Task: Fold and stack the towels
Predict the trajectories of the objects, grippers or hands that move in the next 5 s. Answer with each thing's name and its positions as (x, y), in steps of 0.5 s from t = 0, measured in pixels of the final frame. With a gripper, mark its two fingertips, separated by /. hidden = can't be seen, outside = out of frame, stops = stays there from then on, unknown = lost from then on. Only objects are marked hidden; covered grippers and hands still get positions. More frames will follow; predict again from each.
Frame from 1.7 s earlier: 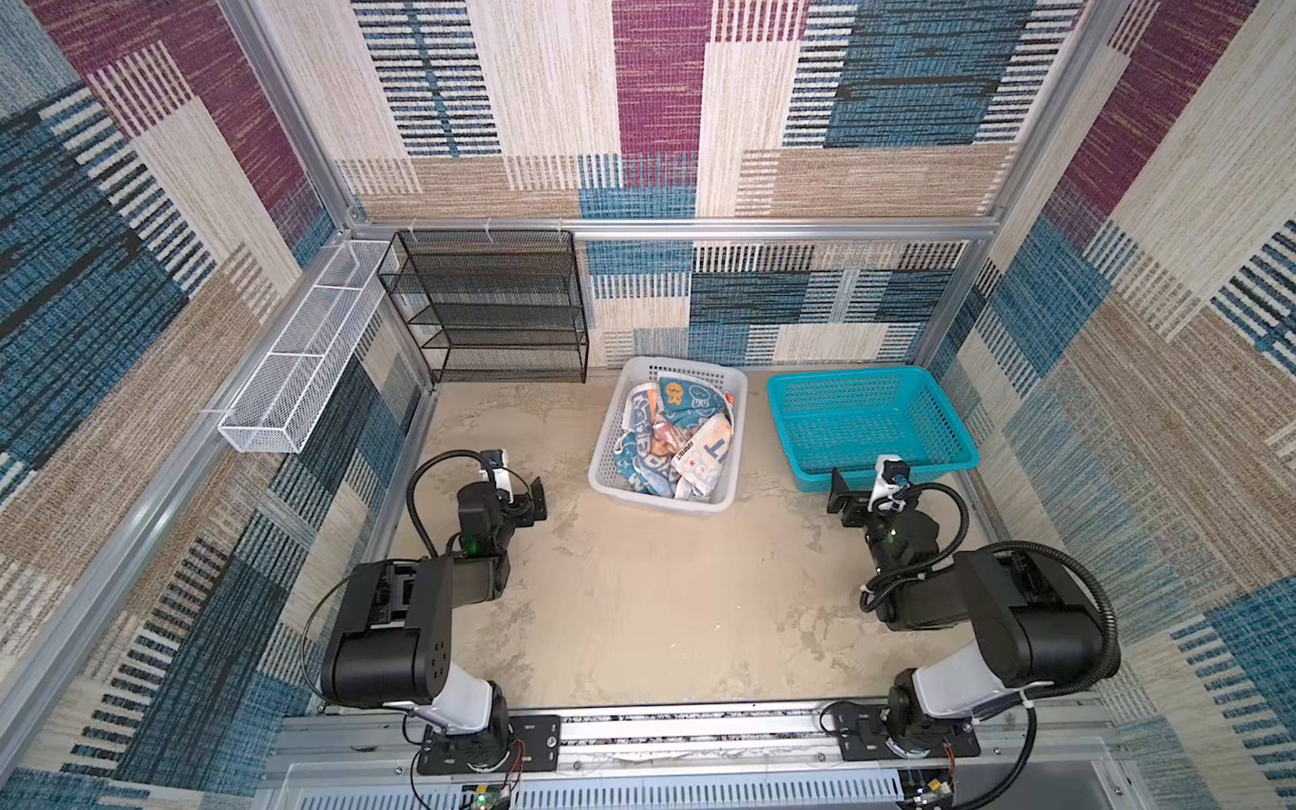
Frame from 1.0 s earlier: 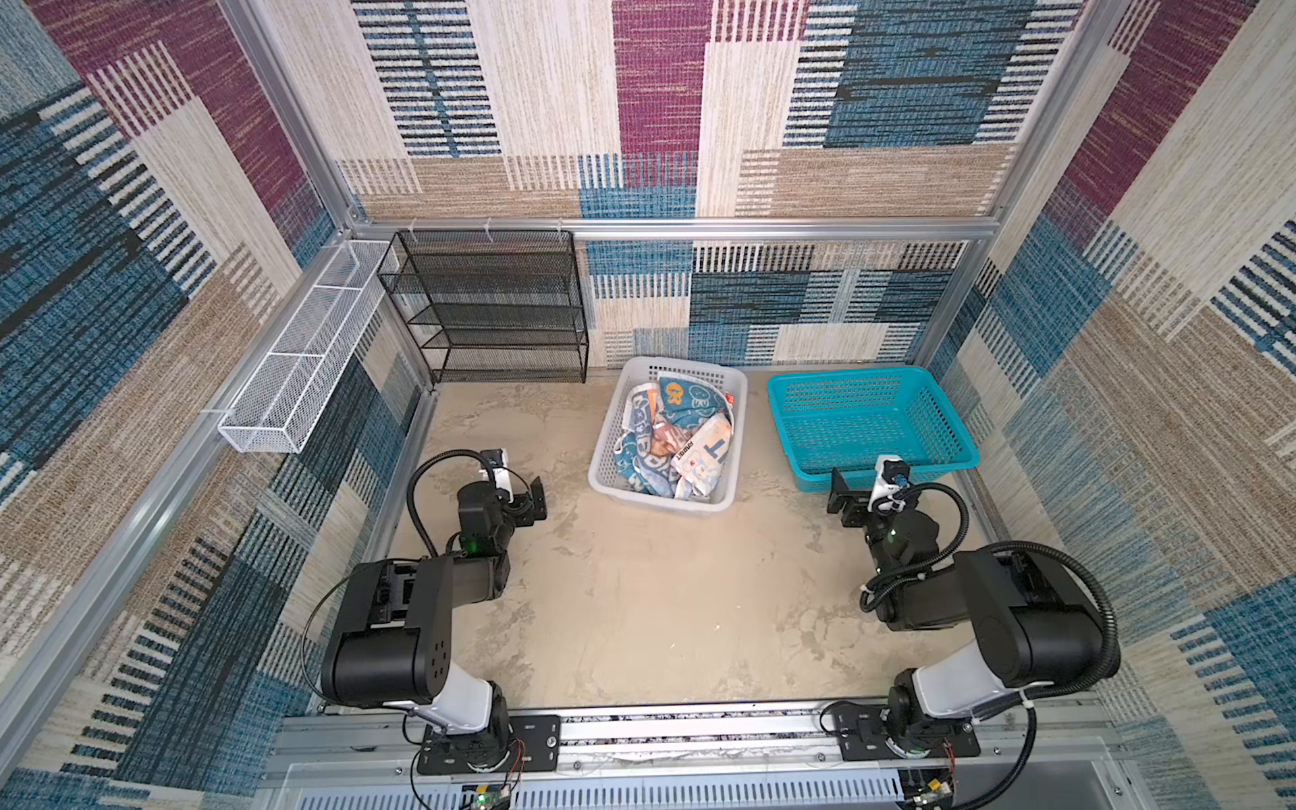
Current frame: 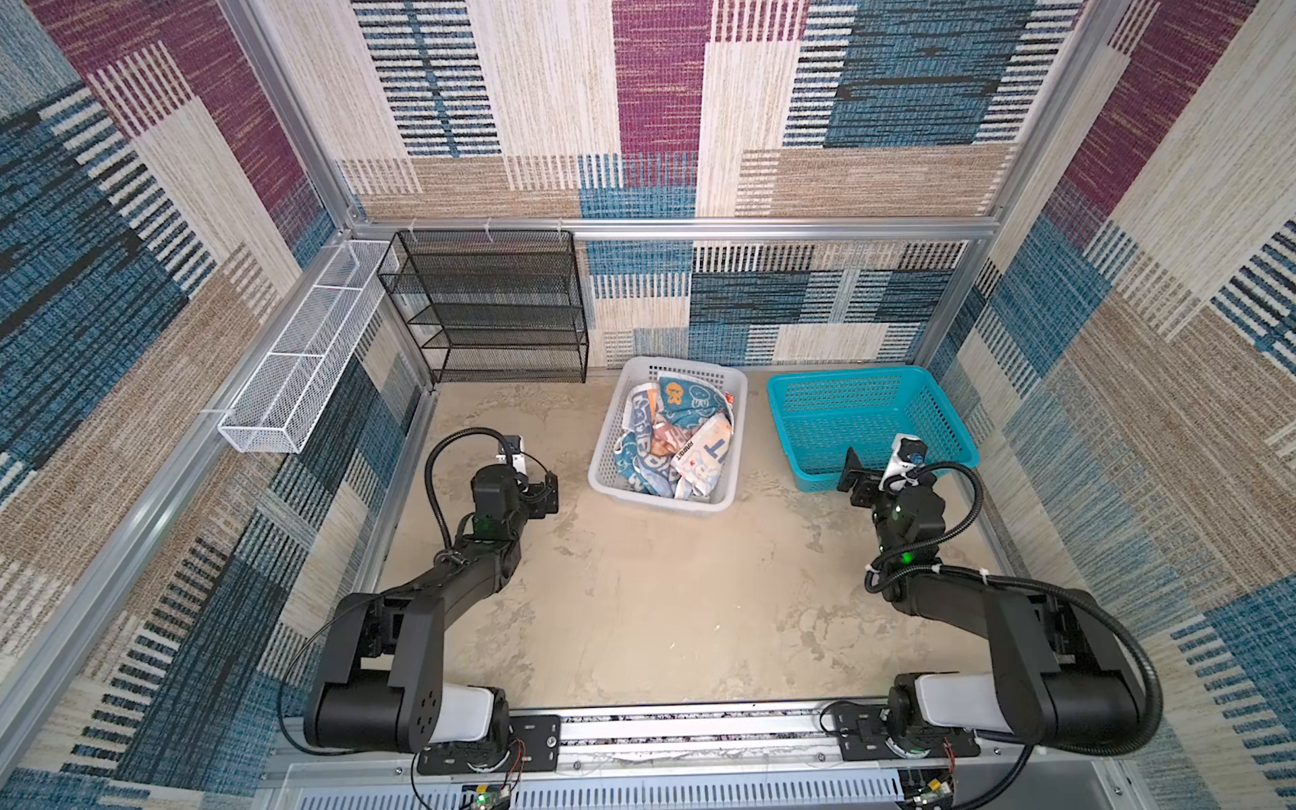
white plastic basket: (670, 433) (670, 433) (670, 433) (670, 433) (653, 441) (599, 462) (539, 467) (505, 459) (493, 456) stops
striped RABBIT lettered towel: (674, 454) (674, 454) (674, 454) (674, 454) (658, 460) (610, 481) (552, 484) (519, 473) stops
blue cartoon print towel: (684, 409) (684, 409) (684, 409) (684, 409) (664, 415) (602, 434) (544, 439) (517, 432) stops
robot's left gripper: (497, 475)/(548, 475) (489, 473)/(547, 466) (556, 466)/(610, 464) (586, 462)/(638, 466) (565, 462)/(620, 458) (534, 494)/(589, 482) (490, 508)/(542, 482) (470, 519)/(515, 485) (472, 524)/(515, 488) (470, 515)/(515, 482) (492, 502)/(530, 468)
robot's right gripper: (850, 449)/(904, 456) (857, 426)/(902, 447) (759, 440)/(801, 449) (714, 440)/(747, 445) (711, 452)/(722, 453) (656, 466)/(662, 466) (585, 467)/(591, 468) (564, 462)/(569, 465) (546, 463)/(563, 472) (557, 436)/(600, 448) (630, 460)/(679, 453)

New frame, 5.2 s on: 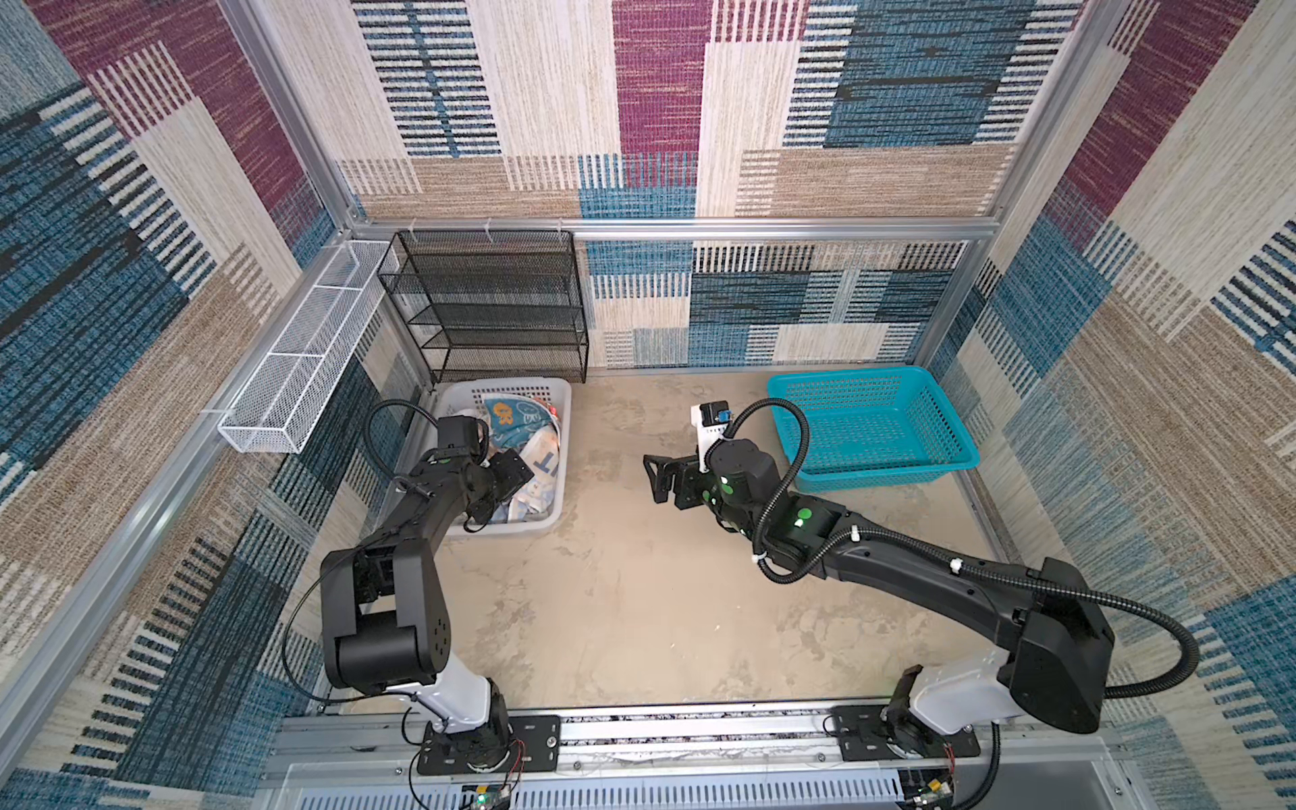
striped RABBIT lettered towel: (510, 474) (511, 472) (512, 470) (571, 481) (644, 495) (703, 508) (691, 518) (685, 524) stops
blue cartoon print towel: (510, 427) (509, 429) (508, 431) (505, 438) (501, 445) stops
robot's left gripper: (498, 502)/(529, 472) (511, 482)/(522, 471) (513, 453)/(515, 452) (576, 374)/(578, 373) (741, 369)/(743, 369) (713, 398)/(714, 398) (636, 464)/(637, 464) (627, 482)/(652, 473) (605, 478)/(650, 463) (600, 487)/(645, 472) (597, 494)/(643, 480)
robot's right gripper: (645, 459)/(695, 449) (635, 465)/(685, 453) (626, 467)/(675, 453) (658, 443)/(709, 433) (755, 427)/(809, 427) (769, 437)/(823, 439) (736, 475)/(784, 472) (705, 504)/(749, 495) (685, 542)/(727, 534) (713, 526)/(756, 521) (693, 508)/(737, 501)

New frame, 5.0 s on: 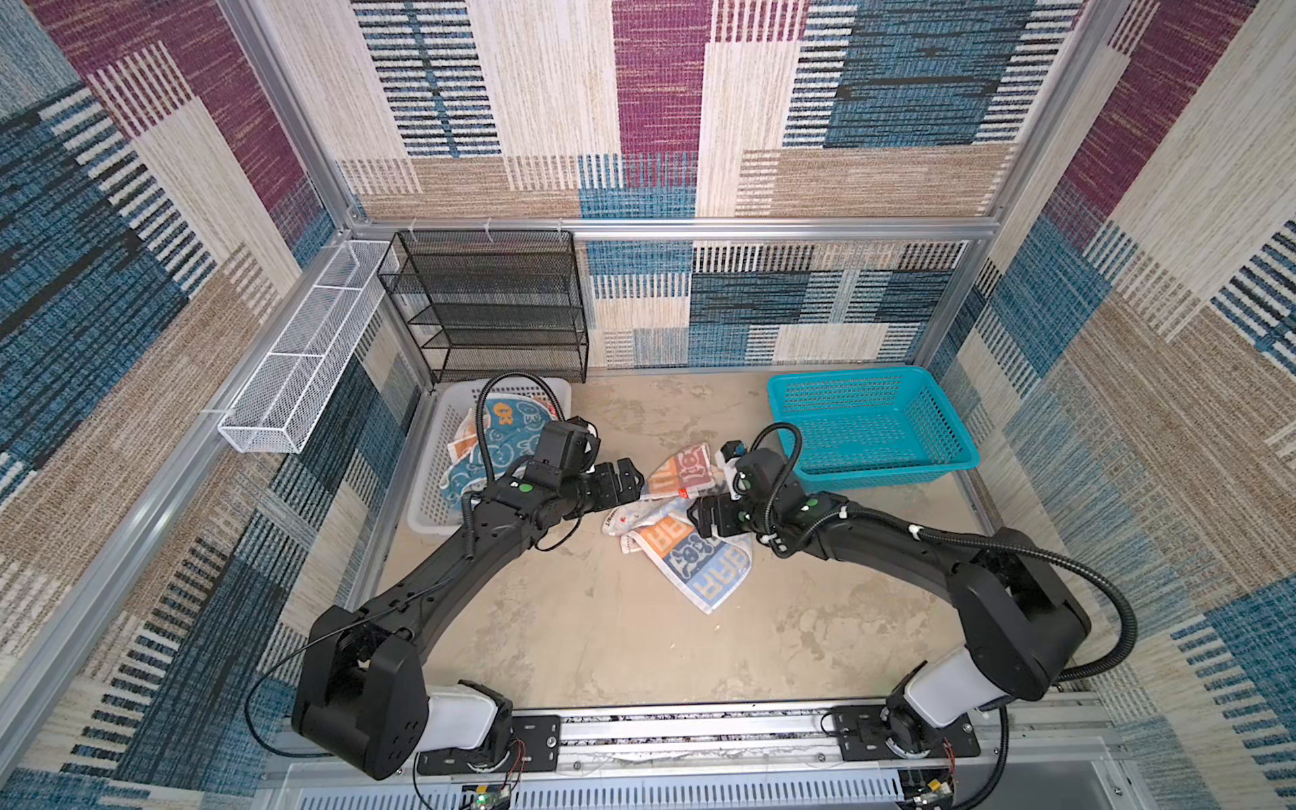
striped RABBIT lettered towel: (682, 526) (691, 520) (710, 511) (722, 506) (723, 506) (723, 506) (723, 506) (724, 506) (724, 499) (692, 459) (708, 446)
robot's left gripper: (597, 494)/(643, 480) (598, 492)/(644, 479) (610, 504)/(656, 492) (611, 512)/(657, 500) (610, 527)/(656, 515) (615, 539)/(660, 528) (625, 539)/(661, 536) (637, 529)/(653, 529) (640, 512)/(642, 512) (607, 399)/(609, 399) (601, 402)/(604, 404)
robot's right gripper: (689, 513)/(732, 506) (692, 532)/(734, 526) (717, 494)/(762, 489) (693, 470)/(732, 470) (699, 466)/(723, 469) (707, 458)/(709, 458) (711, 453)/(713, 453) (712, 454)/(713, 454) (712, 432)/(714, 432) (746, 365)/(749, 364) (795, 374)/(797, 373)

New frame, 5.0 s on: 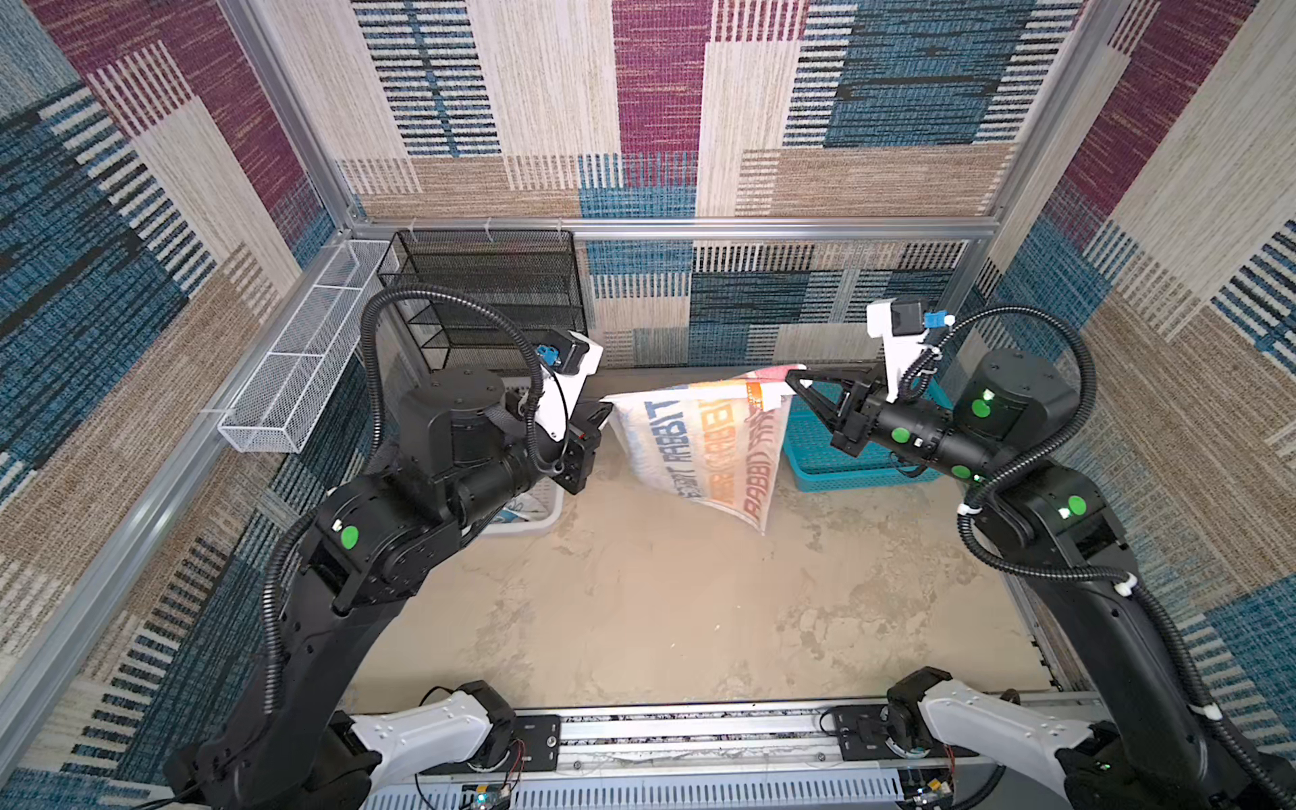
striped RABBIT lettered towel: (709, 443) (704, 480) (699, 477) (697, 484) (697, 501) (693, 511) (687, 508) (680, 503) stops
robot's left gripper: (603, 401)/(605, 402) (613, 373)/(615, 375) (624, 369)/(626, 370) (630, 444)/(632, 445) (638, 495)/(640, 497) (635, 512)/(636, 513) (624, 500)/(626, 501) (620, 477)/(622, 478) (619, 527)/(620, 528) (611, 528)/(626, 540) (593, 510)/(638, 538)
robot's right gripper: (793, 372)/(795, 371) (787, 363)/(789, 362) (749, 363)/(751, 363) (743, 432)/(745, 432) (751, 496)/(753, 497) (744, 522)/(746, 522) (727, 511)/(729, 511) (730, 484)/(732, 484) (729, 534)/(731, 535) (727, 538)/(732, 539) (722, 529)/(742, 531)

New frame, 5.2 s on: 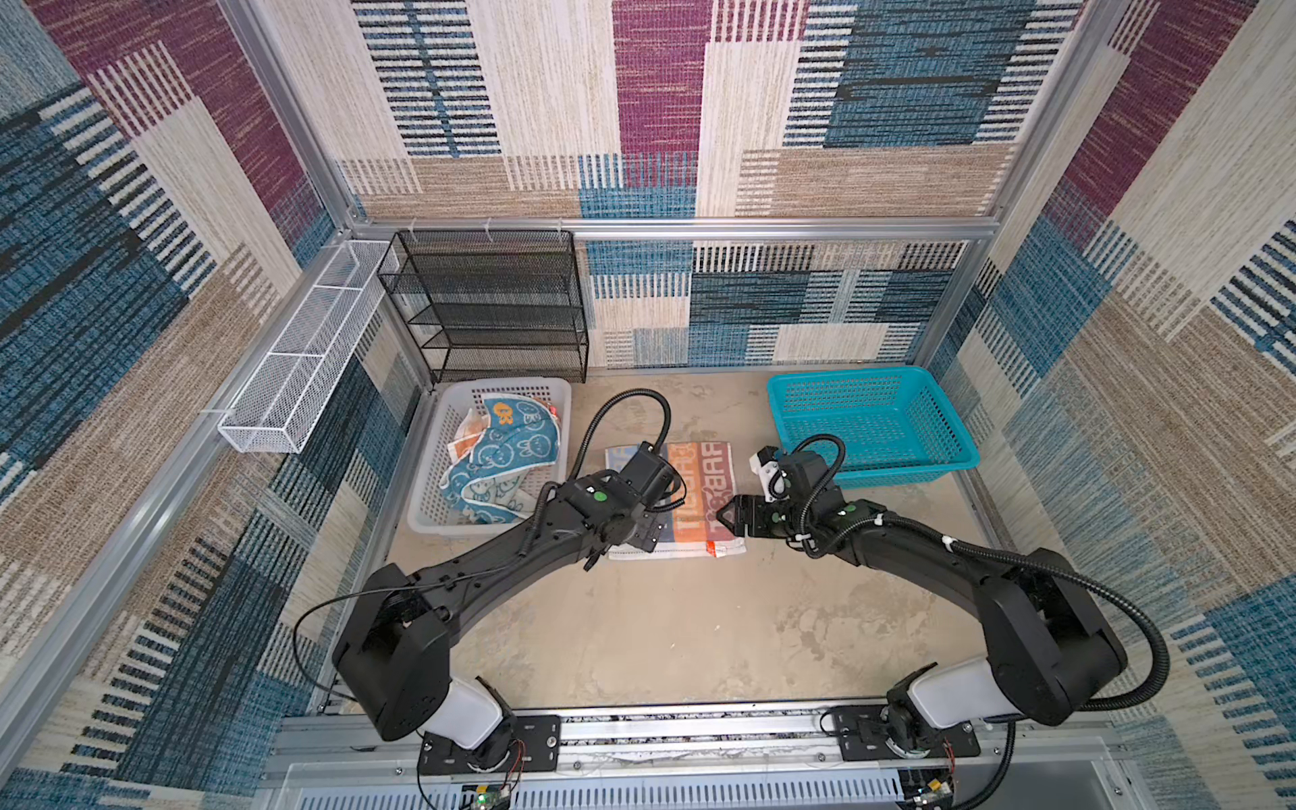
robot's left gripper: (596, 497)/(645, 521) (626, 506)/(673, 500) (625, 542)/(669, 534) (615, 539)/(661, 532) (613, 437)/(659, 426) (624, 467)/(661, 449) (615, 456)/(653, 440) (610, 452)/(651, 440) (603, 457)/(646, 449) (602, 455)/(630, 453) (607, 458)/(625, 459)
robot's right gripper: (716, 516)/(748, 518) (697, 522)/(729, 528) (696, 535)/(726, 539) (698, 538)/(733, 538) (694, 439)/(728, 443) (690, 455)/(722, 462) (696, 437)/(731, 440) (718, 450)/(742, 450) (725, 451)/(731, 451) stops

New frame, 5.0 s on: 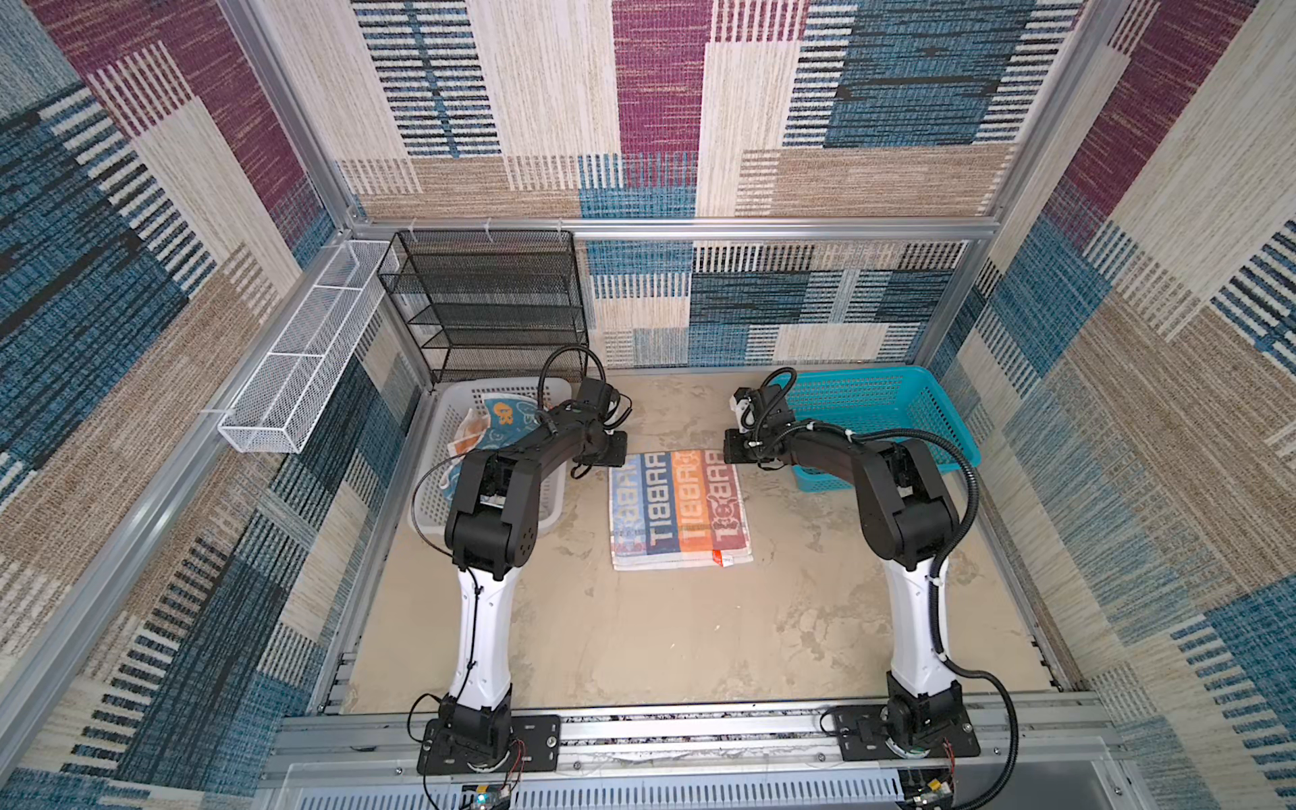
striped RABBIT lettered towel: (678, 508) (679, 509) (680, 512) (682, 516) (684, 524) (684, 536) stops
robot's left gripper: (608, 458)/(624, 458) (612, 461)/(617, 461) (615, 462)/(616, 462) (611, 456)/(612, 456) (617, 485)/(619, 486) (621, 541)/(622, 541) (618, 532)/(620, 532) (610, 548)/(612, 548) (614, 556)/(623, 557) (602, 521)/(651, 521) (623, 551)/(666, 541)
robot's right gripper: (725, 450)/(726, 450) (725, 450)/(726, 450) (726, 451)/(727, 451) (732, 443)/(734, 443) (746, 478)/(747, 478) (747, 539)/(749, 539) (742, 535)/(744, 535) (746, 544)/(747, 544) (741, 551)/(749, 551) (714, 516)/(750, 517) (696, 516)/(728, 522)

